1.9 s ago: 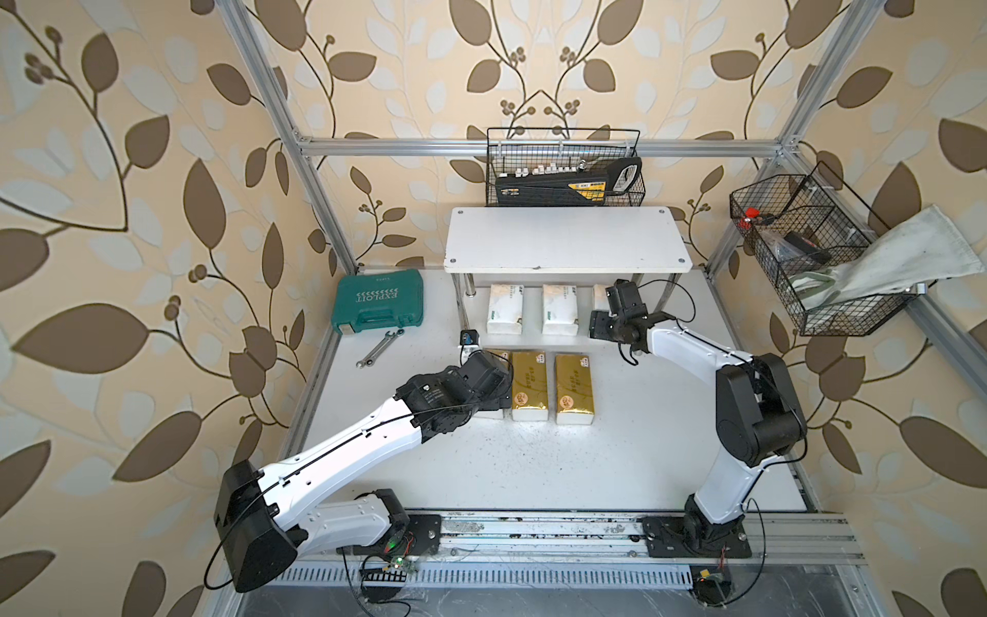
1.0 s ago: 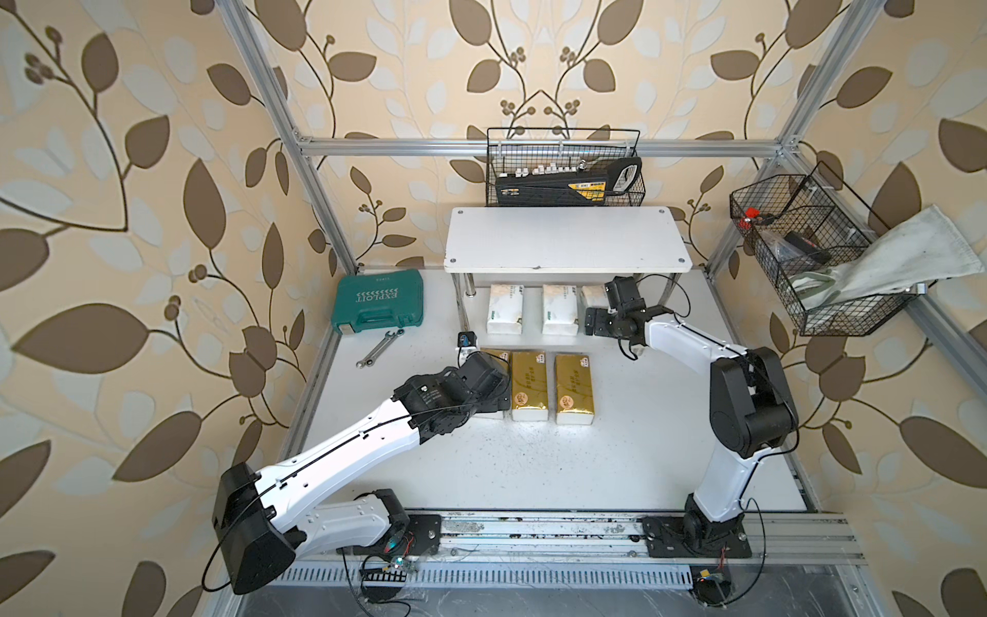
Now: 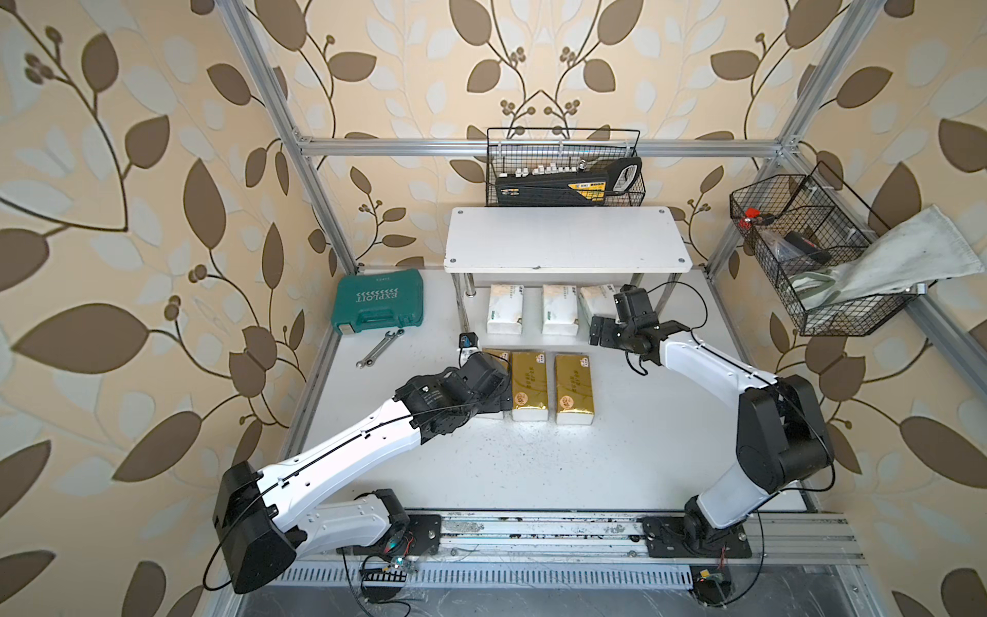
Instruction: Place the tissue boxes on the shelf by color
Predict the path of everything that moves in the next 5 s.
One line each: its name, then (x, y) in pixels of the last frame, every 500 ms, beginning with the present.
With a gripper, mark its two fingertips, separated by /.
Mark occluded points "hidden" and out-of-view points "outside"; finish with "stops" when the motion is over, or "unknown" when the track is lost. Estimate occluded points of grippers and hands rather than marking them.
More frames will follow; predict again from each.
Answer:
gold tissue pack: (574, 389) (574, 389) (574, 389) (574, 389) (574, 389) (574, 389) (574, 389) (572, 390) (577, 396) (587, 393) (612, 356)
robot's left gripper: (464, 389)/(506, 386) (462, 392)/(505, 389) (462, 392)/(505, 389) (462, 392)/(505, 389) (461, 392)/(504, 389) (455, 398)/(498, 393) (455, 399)/(497, 395) (454, 400)/(497, 396) (454, 400)/(497, 396) (459, 386)/(502, 381) (474, 346)/(520, 345)
robot's right gripper: (592, 330)/(628, 336) (582, 330)/(618, 336) (574, 325)/(609, 331) (568, 325)/(604, 330) (573, 335)/(610, 340) (559, 391)/(599, 390) (556, 405)/(596, 404) (554, 414)/(592, 412) (566, 422)/(595, 420) (577, 427)/(606, 422) (601, 401)/(632, 395)

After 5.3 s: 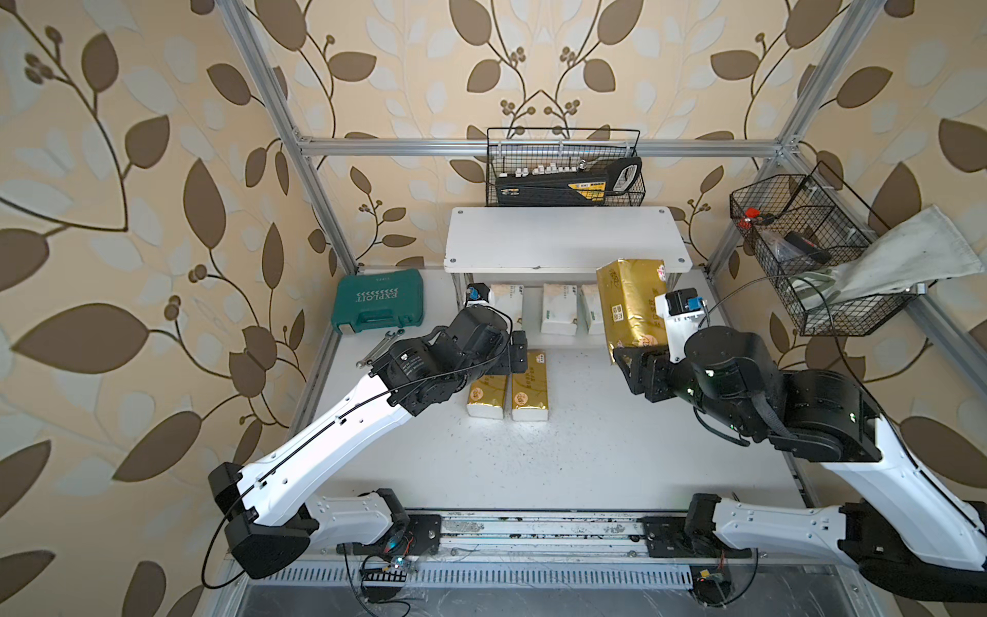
gold tissue pack: (635, 313) (653, 240) (645, 227) (632, 225) stops
robot's left gripper: (479, 343)/(525, 343) (485, 341)/(531, 342) (488, 340)/(534, 343) (486, 341)/(532, 344) (485, 344)/(531, 347) (486, 347)/(531, 348) (486, 349)/(531, 350) (470, 364)/(515, 364) (440, 405)/(484, 403) (437, 415)/(479, 411) (437, 415)/(480, 410)
robot's right gripper: (615, 352)/(650, 346) (641, 256)/(677, 259) (623, 262)/(655, 265) (617, 257)/(650, 258) (612, 249)/(648, 249) (609, 251)/(654, 252) (612, 248)/(659, 247) (578, 321)/(625, 307) (529, 418)/(571, 402) (510, 419)/(551, 409) (511, 414)/(551, 406)

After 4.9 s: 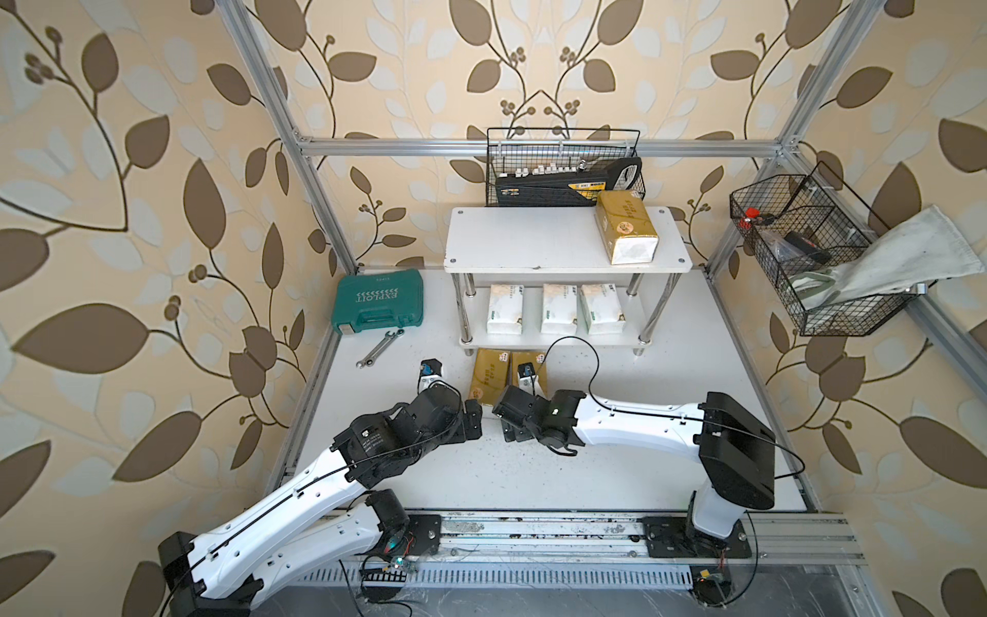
gold tissue pack: (527, 386) (526, 384) (529, 388) (533, 397) (540, 360) (550, 309) (579, 232) (574, 221) (563, 228) stops
robot's left gripper: (437, 415)/(480, 410) (439, 414)/(482, 409) (442, 411)/(484, 406) (446, 389)/(490, 384) (451, 351)/(496, 348) (454, 317)/(503, 317) (446, 298)/(495, 295) (446, 302)/(494, 299) (443, 306)/(492, 302) stops
robot's right gripper: (510, 419)/(550, 410) (513, 406)/(551, 401) (516, 408)/(545, 403) (525, 420)/(555, 413) (532, 414)/(563, 403) (537, 343)/(572, 333) (557, 257)/(593, 257) (552, 247)/(587, 247) stops

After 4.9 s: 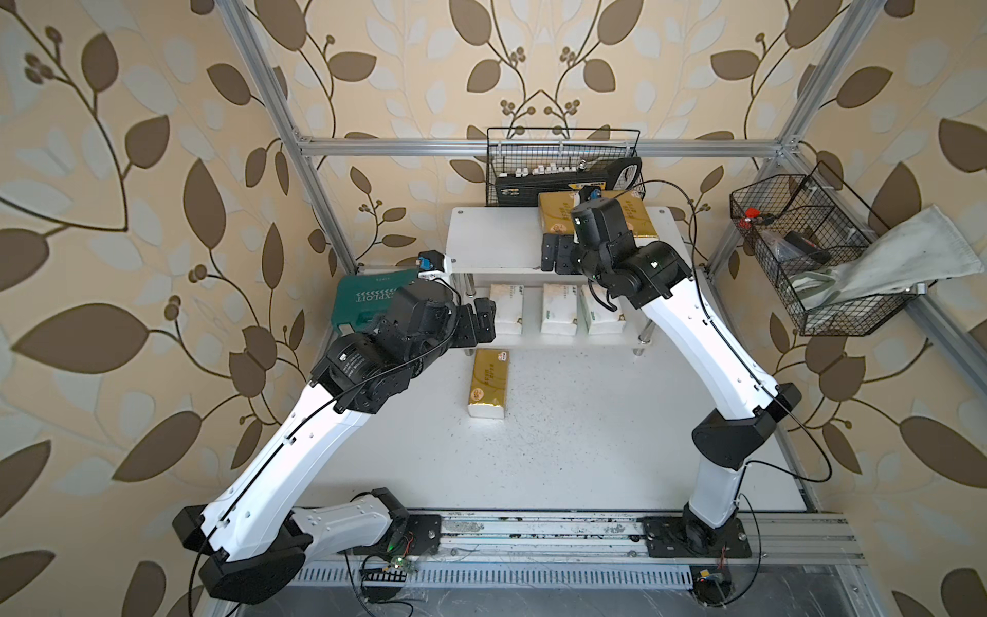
gold tissue pack: (489, 384) (489, 384) (489, 384) (489, 384) (489, 384) (489, 384) (489, 384) (490, 383) (487, 383) (481, 384) (477, 364)
robot's left gripper: (446, 310)/(494, 306) (444, 328)/(490, 324) (441, 377)/(485, 371) (453, 404)/(494, 398) (461, 399)/(501, 398) (468, 399)/(507, 401) (468, 404)/(506, 406) (469, 403)/(503, 405) (471, 403)/(499, 404) (464, 409)/(491, 408) (457, 397)/(487, 397)
robot's right gripper: (544, 246)/(590, 248) (546, 258)/(593, 257) (560, 338)/(604, 332) (554, 423)/(594, 411) (545, 424)/(584, 413) (541, 427)/(581, 415) (546, 426)/(586, 414) (548, 427)/(588, 415) (549, 427)/(588, 416) (547, 424)/(586, 413) (539, 397)/(577, 389)

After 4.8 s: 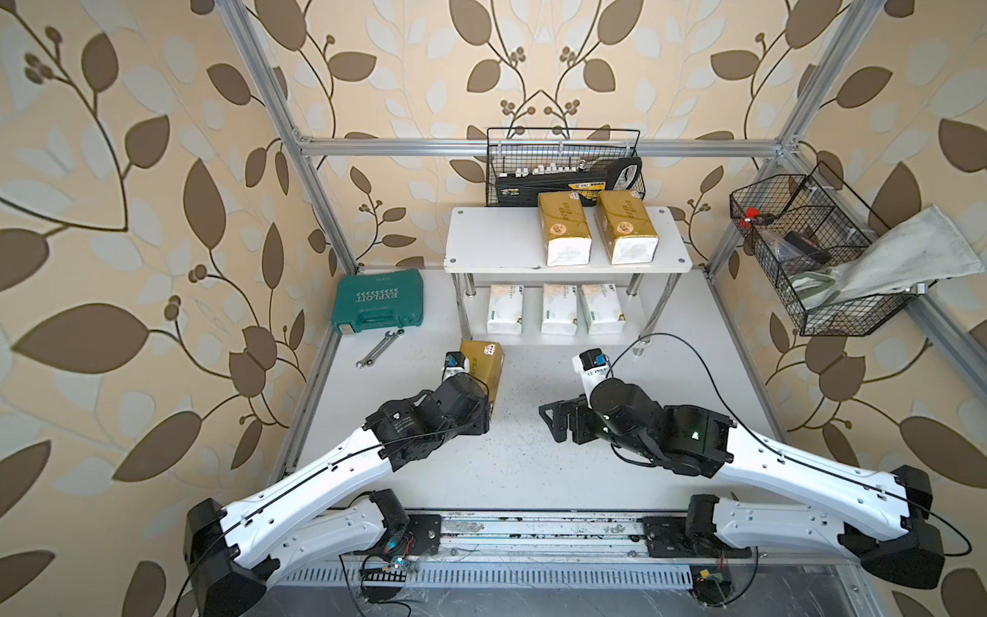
gold tissue pack: (478, 383) (477, 336) (498, 262) (492, 210) (489, 221) stops
robot's left gripper: (460, 406)/(488, 406) (458, 367)/(489, 367) (476, 299)/(513, 301) (474, 246)/(509, 243) (474, 252)/(507, 249) (473, 250)/(511, 245) (473, 251)/(517, 245) (475, 252)/(519, 246) (469, 256)/(514, 250) (453, 252)/(501, 244) (405, 310)/(455, 308)
robot's right gripper: (541, 410)/(580, 400) (533, 384)/(570, 377) (532, 376)/(570, 368) (532, 358)/(572, 349) (538, 355)/(579, 347) (544, 357)/(585, 350) (545, 358)/(585, 351) (545, 359)/(585, 352) (545, 359)/(586, 352) (568, 353)/(611, 348) (678, 317)/(726, 334)

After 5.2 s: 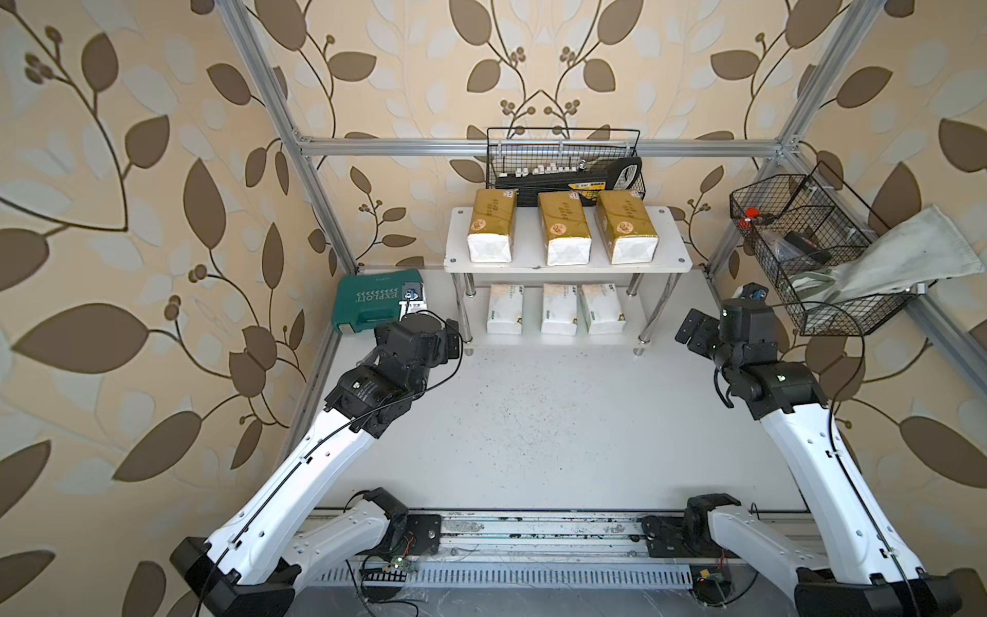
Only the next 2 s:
robot's left gripper: (400, 324)/(448, 323) (387, 335)/(431, 333) (360, 355)/(400, 346) (383, 371)/(419, 366) (380, 362)/(416, 357)
robot's right gripper: (687, 319)/(733, 339) (687, 322)/(734, 337) (667, 351)/(710, 362) (645, 355)/(684, 359) (644, 350)/(683, 353)

